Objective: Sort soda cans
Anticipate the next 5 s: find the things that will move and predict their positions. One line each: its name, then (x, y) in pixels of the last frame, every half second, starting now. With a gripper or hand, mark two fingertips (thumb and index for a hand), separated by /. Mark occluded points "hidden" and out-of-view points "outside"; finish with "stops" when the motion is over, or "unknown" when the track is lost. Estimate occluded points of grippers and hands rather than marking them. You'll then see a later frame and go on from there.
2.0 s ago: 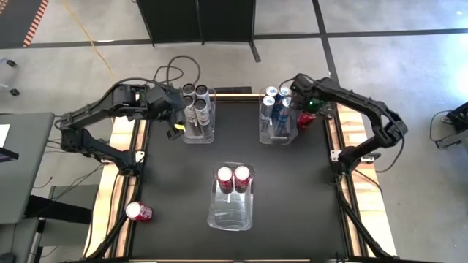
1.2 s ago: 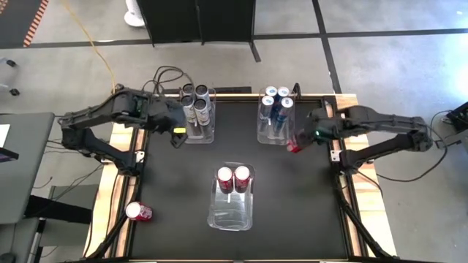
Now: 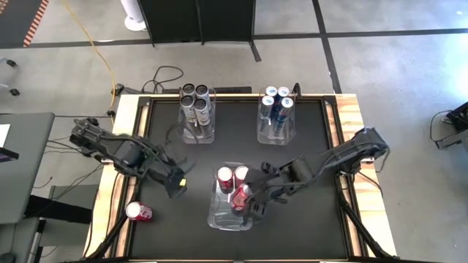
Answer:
red soda can: (139, 212) (139, 212) (139, 212) (139, 212) (139, 212) (139, 212) (139, 212) hidden hidden (162, 197) hidden
robot's left gripper: (174, 170)/(182, 184) (171, 183)/(173, 201) (164, 189)/(167, 209) (163, 189)/(167, 209) (160, 191)/(163, 212) (148, 194)/(150, 214) (136, 201)/(143, 221) (120, 196)/(135, 212) (130, 202)/(143, 217) (132, 199)/(146, 213) (161, 182)/(169, 200)
robot's right gripper: (245, 201)/(250, 186) (242, 199)/(250, 187) (241, 194)/(250, 182) (240, 194)/(251, 180) (240, 196)/(252, 183) (237, 196)/(251, 181) (226, 192)/(239, 174) (229, 186)/(241, 167) (229, 188)/(241, 170) (232, 190)/(245, 172) (227, 192)/(238, 172)

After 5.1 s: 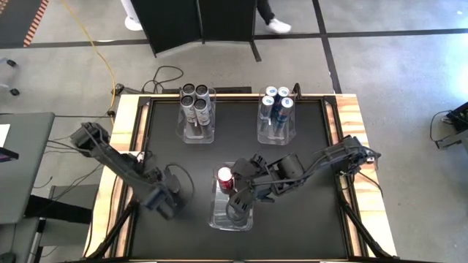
red soda can: hidden (173, 194) (183, 175) (206, 148) (218, 123) (216, 114) (217, 111) stops
robot's left gripper: (160, 182)/(167, 200) (163, 189)/(170, 200) (183, 179)/(192, 185) (212, 151)/(217, 147) (230, 124)/(224, 117) (228, 113)/(220, 106) (232, 113)/(222, 105) (232, 110)/(220, 101) (233, 110)/(222, 101) stops
robot's right gripper: (227, 193)/(238, 173) (232, 196)/(244, 176) (244, 175)/(257, 154) (240, 170)/(255, 149) (233, 155)/(251, 134) (226, 136)/(245, 115) (216, 133)/(232, 109) (216, 126)/(230, 103) (218, 124)/(231, 104) (221, 126)/(229, 104) (224, 123)/(232, 105)

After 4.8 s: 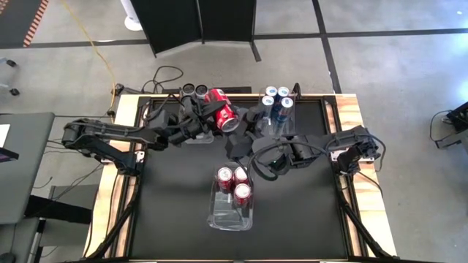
red soda can: (222, 110) (219, 110) (235, 114) (252, 119) (268, 124) (253, 150) (238, 175) (223, 201) stops
robot's left gripper: (235, 113)/(224, 102) (234, 112)/(225, 103) (228, 102)/(218, 100) (229, 103)/(219, 99) (225, 109)/(217, 108) (195, 125)/(191, 131) (195, 142)/(200, 150) (199, 156)/(204, 165) (202, 166)/(209, 177) (203, 169)/(210, 179) (201, 170)/(208, 180)
robot's right gripper: (224, 124)/(232, 104) (224, 122)/(232, 105) (230, 126)/(240, 109) (249, 129)/(263, 110) (273, 136)/(289, 117) (252, 164)/(259, 144) (239, 204)/(241, 186) (227, 210)/(231, 194) (227, 203)/(233, 189) (223, 200)/(232, 183) (225, 199)/(233, 180)

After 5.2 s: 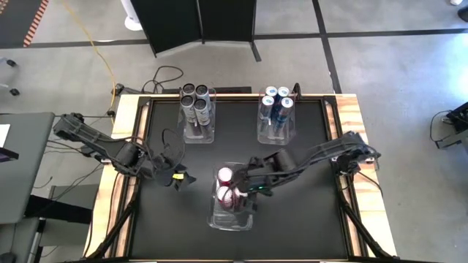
red soda can: (241, 196) (241, 196) (241, 196) (241, 196) (241, 196) (245, 181) (245, 176) (244, 161) (245, 145) (245, 131) (245, 124)
red soda can: (224, 198) (224, 198) (224, 198) (224, 198) (224, 198) (229, 184) (228, 179) (229, 165) (230, 147) (230, 132) (230, 125)
red soda can: (225, 180) (225, 180) (225, 180) (225, 180) (225, 180) (229, 167) (230, 162) (228, 148) (230, 133) (232, 119) (232, 112)
red soda can: hidden (241, 179) (241, 179) (241, 179) (241, 179) (245, 165) (245, 160) (243, 146) (245, 131) (246, 117) (246, 111)
clear plastic bin: (232, 197) (232, 197) (232, 197) (232, 197) (232, 197) (236, 181) (236, 175) (235, 160) (236, 144) (237, 130) (237, 125)
robot's left gripper: (190, 169)/(199, 179) (183, 198)/(187, 213) (184, 215)/(184, 231) (201, 230)/(201, 241) (210, 218)/(211, 228) (215, 205)/(217, 214) (216, 196)/(219, 205) (219, 191)/(223, 200) (219, 172)/(224, 180) (219, 156)/(225, 162) (224, 149)/(230, 154)
robot's right gripper: (234, 202)/(240, 181) (263, 202)/(269, 181) (262, 237)/(268, 224) (245, 255)/(252, 249) (243, 233)/(249, 230) (243, 218)/(249, 216) (245, 206)/(251, 203) (252, 193)/(257, 189) (250, 181)/(255, 177) (250, 162)/(254, 158) (253, 146)/(257, 142)

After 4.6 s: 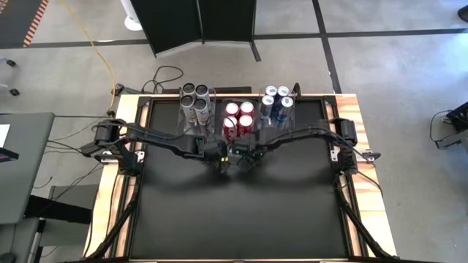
red soda can: (245, 127) (245, 123) (244, 119) (245, 116) (248, 114) (246, 110) (246, 109) (249, 108) (248, 111) stops
red soda can: (230, 129) (230, 124) (229, 120) (230, 116) (234, 115) (233, 110) (233, 109) (235, 108) (234, 111) stops
red soda can: (232, 115) (232, 111) (232, 107) (233, 104) stops
red soda can: (246, 114) (246, 110) (246, 107) (247, 103) stops
clear plastic bin: (238, 127) (237, 124) (237, 121) (238, 118) stops
human hand: outside outside outside outside outside (453, 20)/(446, 19) (410, 62)/(403, 61) (418, 124)/(411, 121) (450, 235)/(442, 229) outside outside
robot's left gripper: (219, 153)/(225, 159) (226, 147)/(232, 153) (230, 141)/(235, 148) (231, 138)/(237, 144) (239, 134)/(245, 139) (235, 127)/(241, 131) (233, 124)/(239, 128) (239, 124)/(245, 128) (239, 130)/(245, 135) (238, 136)/(244, 143) (238, 136)/(246, 146)
robot's right gripper: (251, 158)/(255, 154) (253, 144)/(257, 140) (250, 137)/(255, 134) (285, 106)/(290, 105) (305, 111)/(310, 111) (299, 108)/(304, 109) (299, 105)/(303, 105) stops

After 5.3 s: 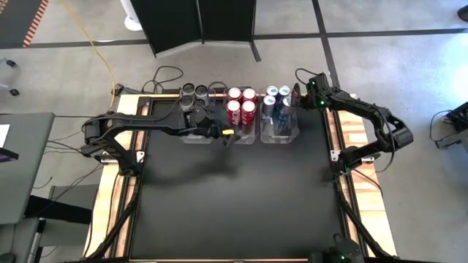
red soda can: (247, 113) (245, 114) (240, 115) stops
red soda can: (233, 113) (230, 113) (226, 115) stops
red soda can: (235, 101) (231, 102) (227, 102) stops
red soda can: (249, 102) (245, 102) (241, 102) (238, 103) (238, 103) hidden hidden hidden hidden hidden hidden
clear plastic bin: (278, 116) (274, 116) (270, 116) stops
slim blue can: (267, 110) (263, 110) (259, 111) stops
slim blue can: (284, 111) (281, 112) (276, 111) stops
slim blue can: (270, 101) (266, 101) (262, 101) stops
slim blue can: (282, 101) (278, 101) (273, 101) stops
human hand: outside outside outside outside outside outside outside (237, 262)/(229, 253) (240, 261)/(232, 251) (242, 262)/(235, 254) (245, 262)/(238, 255)
robot's left gripper: (234, 128)/(243, 138) (217, 118)/(228, 127) (200, 104)/(213, 112) (190, 107)/(203, 114) (204, 117)/(216, 126) (234, 107)/(242, 122) (248, 98)/(256, 112) (251, 97)/(258, 111) (253, 95)/(262, 108) (254, 96)/(261, 107) (258, 97)/(263, 105)
robot's right gripper: (294, 103)/(298, 104) (287, 106)/(291, 106) (282, 102)/(285, 103) (282, 102)/(284, 103) (285, 98)/(288, 99) (280, 100)/(282, 100) (288, 97)/(289, 96) (292, 92)/(293, 92) (292, 92)/(293, 92) (295, 89)/(296, 89) (298, 87)/(299, 87)

